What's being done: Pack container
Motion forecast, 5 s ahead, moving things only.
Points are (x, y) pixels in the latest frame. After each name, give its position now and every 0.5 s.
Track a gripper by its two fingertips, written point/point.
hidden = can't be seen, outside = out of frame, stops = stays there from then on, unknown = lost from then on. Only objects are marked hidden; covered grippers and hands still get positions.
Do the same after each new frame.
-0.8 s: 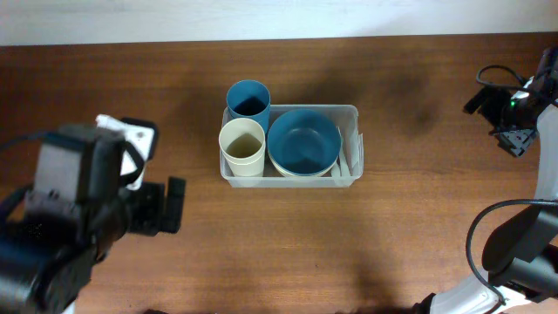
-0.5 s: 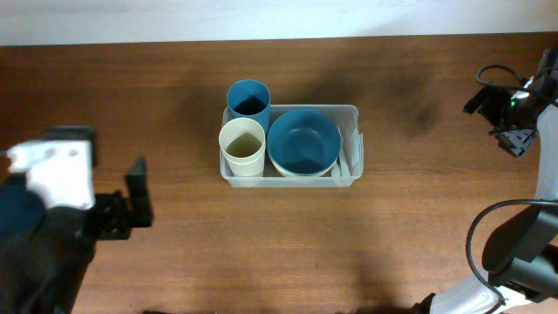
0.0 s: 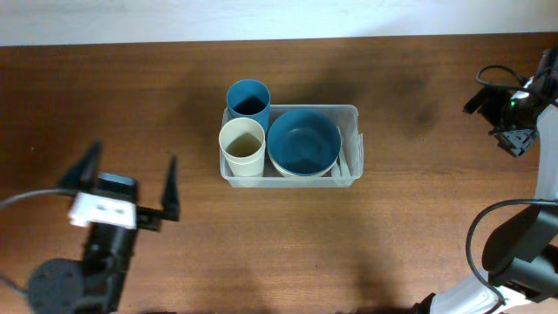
robot's left gripper: (111, 144)/(181, 159) (152, 178)/(207, 196) (163, 186)/(212, 203) (167, 193)/(213, 209) stops
robot's right gripper: (467, 110)/(498, 140) (467, 110)/(498, 140) (467, 110)/(498, 140) (467, 110)/(498, 140) (467, 110)/(498, 140) (467, 110)/(498, 140) (408, 88)/(451, 107) (408, 84)/(465, 93) (407, 160)/(455, 163) (385, 186)/(427, 185) (381, 193)/(422, 192)

